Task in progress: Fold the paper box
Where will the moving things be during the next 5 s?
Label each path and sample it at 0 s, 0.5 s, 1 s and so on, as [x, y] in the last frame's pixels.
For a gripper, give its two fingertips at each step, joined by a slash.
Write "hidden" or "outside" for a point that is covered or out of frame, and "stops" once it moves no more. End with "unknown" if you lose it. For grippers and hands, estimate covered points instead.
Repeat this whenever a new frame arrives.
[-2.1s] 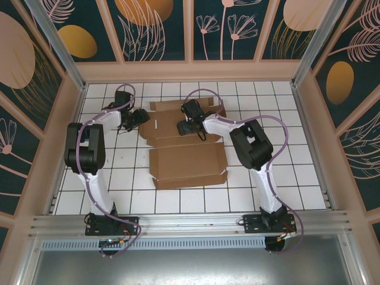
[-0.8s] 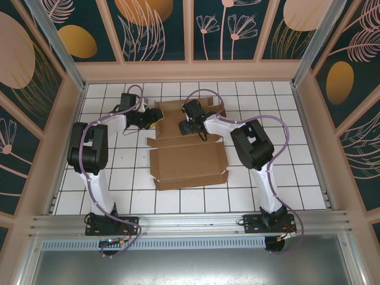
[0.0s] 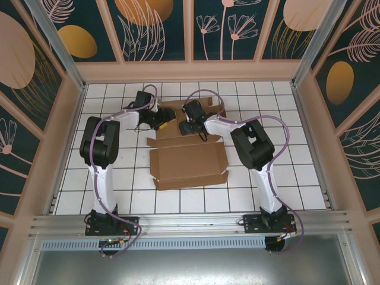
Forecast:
robot's left gripper: [166, 124]/[175, 118] [145, 116]/[156, 111] [143, 121]/[145, 120] [147, 123]/[151, 123] [137, 123]/[149, 117] [143, 143]/[154, 137] [148, 143]/[160, 138] [162, 139]/[173, 134] [163, 125]/[174, 121] [181, 119]/[181, 119] [182, 134]/[182, 134]
robot's right gripper: [184, 130]/[196, 126] [184, 130]/[196, 126] [185, 130]/[196, 126] [185, 130]/[196, 126] [185, 130]/[196, 126] [185, 130]/[196, 126] [185, 130]/[196, 126] [185, 130]/[196, 126] [186, 131]/[196, 127] [193, 132]/[203, 130] [200, 131]/[209, 129]

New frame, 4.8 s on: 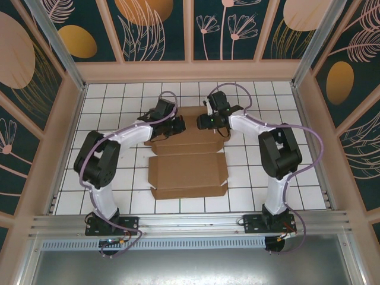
brown cardboard box: [187, 152] [183, 148] [182, 140] [185, 137] [185, 137] [185, 135] [185, 135] [184, 134] [181, 131] [179, 130] [177, 130]
robot's left gripper: [183, 127]/[184, 127] [181, 133]/[181, 133] [190, 126]/[190, 126] [188, 120]/[188, 120] [172, 141]/[172, 141] [171, 140]/[171, 140] [172, 140]/[172, 140] [172, 140]/[172, 140] [171, 139]/[171, 139] [171, 139]/[171, 139] [171, 98]/[176, 94]
robot's right gripper: [200, 124]/[210, 123] [201, 131]/[209, 130] [203, 143]/[211, 142] [202, 132]/[214, 131] [211, 106]/[226, 104] [217, 118]/[230, 119] [220, 123]/[230, 125] [219, 127]/[225, 129] [222, 122]/[222, 122] [209, 112]/[210, 111] [206, 106]/[207, 105]

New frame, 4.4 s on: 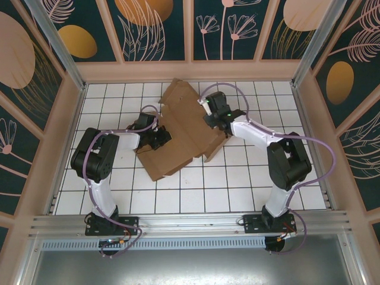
brown cardboard box: [179, 129] [177, 130] [175, 130] [174, 131] [173, 134] [172, 134] [172, 133] stops
robot's left gripper: [171, 139]/[171, 139] [169, 105]/[174, 100] [176, 97]/[183, 90] [179, 91]/[183, 87] [181, 93]/[181, 93] [175, 98]/[175, 98] [174, 95]/[174, 95] [168, 98]/[168, 98] [158, 100]/[159, 100] [159, 105]/[159, 105] [156, 106]/[156, 106]
robot's right gripper: [213, 114]/[214, 113] [207, 106]/[207, 105] [204, 105]/[204, 104] [203, 107]/[203, 106] [200, 111]/[205, 103] [191, 107]/[203, 96] [169, 155]/[170, 154] [174, 166]/[174, 166] [187, 159]/[187, 159] [197, 153]/[197, 152] [196, 142]/[203, 138]

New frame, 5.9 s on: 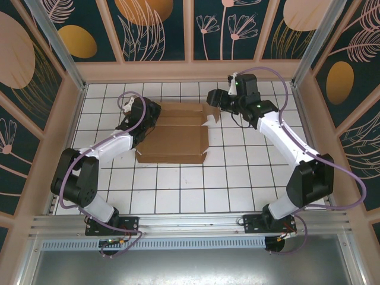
robot's right gripper: [209, 98]/[220, 101] [206, 95]/[216, 102] [197, 99]/[206, 106] [193, 99]/[198, 104] [198, 105]/[205, 111] [200, 124]/[207, 125] [198, 119]/[207, 119] [198, 120]/[208, 121] [187, 119]/[196, 120] [193, 118]/[202, 118] [225, 102]/[233, 102]

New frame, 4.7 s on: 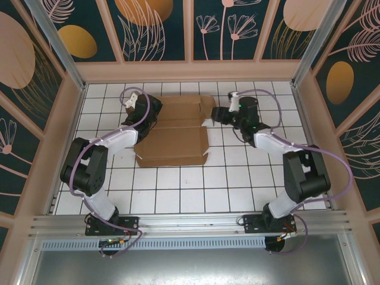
robot's right gripper: [212, 110]/[220, 110] [222, 109]/[230, 107] [208, 113]/[214, 108] [201, 114]/[206, 109] [200, 112]/[207, 107] [201, 108]/[205, 106] [203, 104]/[205, 104] [204, 103]/[205, 103] [206, 114]/[220, 111] [214, 108]/[225, 104] [202, 108]/[213, 102]

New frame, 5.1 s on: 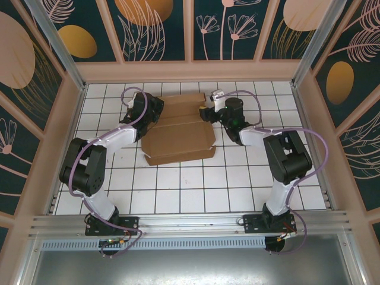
robot's left gripper: [161, 102]/[161, 102] [161, 104]/[162, 102] [161, 109]/[163, 103] [161, 108]/[164, 103] [161, 108]/[163, 102] [161, 107]/[163, 101] [162, 107]/[164, 101] [154, 113]/[160, 101] [142, 102]/[152, 95] [146, 108]/[156, 101] [151, 101]/[154, 98]
robot's right gripper: [201, 107]/[212, 102] [203, 105]/[214, 102] [208, 100]/[213, 106] [194, 104]/[196, 113] [206, 110]/[216, 110] [206, 116]/[216, 113] [208, 110]/[210, 109] [210, 109]/[212, 108] stops

